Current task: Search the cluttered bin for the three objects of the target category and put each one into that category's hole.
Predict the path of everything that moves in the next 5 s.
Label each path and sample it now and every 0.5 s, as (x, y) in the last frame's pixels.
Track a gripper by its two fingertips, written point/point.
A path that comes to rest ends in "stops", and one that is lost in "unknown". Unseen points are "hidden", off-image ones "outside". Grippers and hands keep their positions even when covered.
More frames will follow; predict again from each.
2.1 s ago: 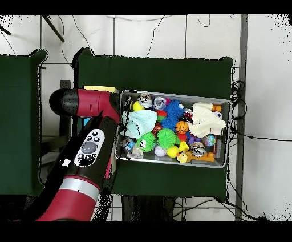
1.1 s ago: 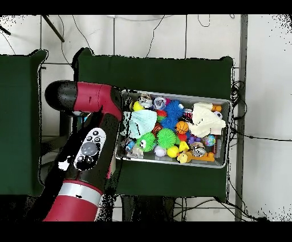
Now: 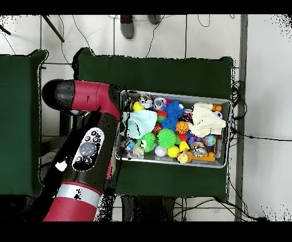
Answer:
gripper: (100, 101)/(106, 106) (104, 105)/(104, 105) (103, 104)/(103, 104) (124, 97)/(124, 97) (183, 88)/(183, 88) (215, 96)/(215, 96) (202, 99)/(203, 99) (192, 91)/(202, 96) (194, 89)/(203, 93) (204, 101)/(213, 106) (204, 109)/(213, 113)

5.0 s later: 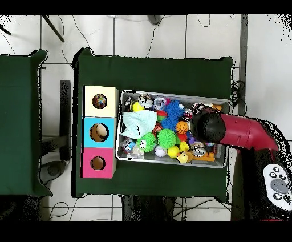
gripper: (204, 108)/(213, 113) (204, 107)/(213, 110) (199, 105)/(208, 108) (193, 108)/(202, 111) (193, 108)/(201, 111) (200, 109)/(201, 109) (201, 109)/(201, 109) (197, 107)/(205, 110) (198, 106)/(207, 109) (194, 110)/(203, 113) (192, 111)/(200, 113)

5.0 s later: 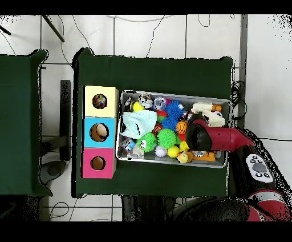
cream cloth: (206, 120) (206, 120) (206, 119) (202, 115) (191, 101) (175, 97) (174, 97) (179, 99) (165, 125) (167, 121) (183, 101)
gripper: (192, 110)/(200, 112) (198, 112)/(198, 112) (202, 110)/(202, 110) (212, 110)/(212, 110) (195, 99)/(195, 99) (176, 93)/(176, 93) (182, 97)/(182, 97) (188, 100)/(188, 100) (184, 121)/(184, 121) (190, 113)/(190, 113) (197, 99)/(197, 99)

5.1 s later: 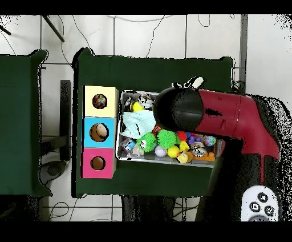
cream cloth: (187, 97) (187, 108) (186, 109) (184, 109) hidden hidden hidden (205, 104) (211, 112) (211, 117) (213, 120)
gripper: (197, 99)/(197, 99) (196, 110)/(196, 110) (195, 111)/(195, 111) (192, 114)/(192, 114) (187, 131)/(187, 131) (189, 136)/(189, 136) (200, 121)/(200, 121) (221, 107)/(221, 107) (224, 114)/(224, 114) (227, 119)/(227, 119) (226, 125)/(226, 125)

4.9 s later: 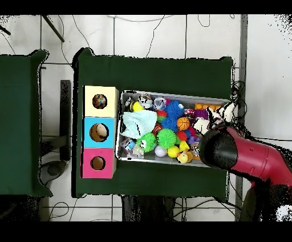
cream cloth: (214, 120) (206, 123) (198, 119) (196, 116) stops
gripper: (227, 124)/(227, 124) (215, 126)/(215, 126) (204, 121)/(213, 126) (203, 122)/(212, 127) (191, 120)/(201, 123) (175, 117)/(184, 120) (173, 116)/(182, 119) (170, 116)/(179, 120) (170, 114)/(178, 119) (171, 115)/(179, 120) (170, 120)/(178, 126)

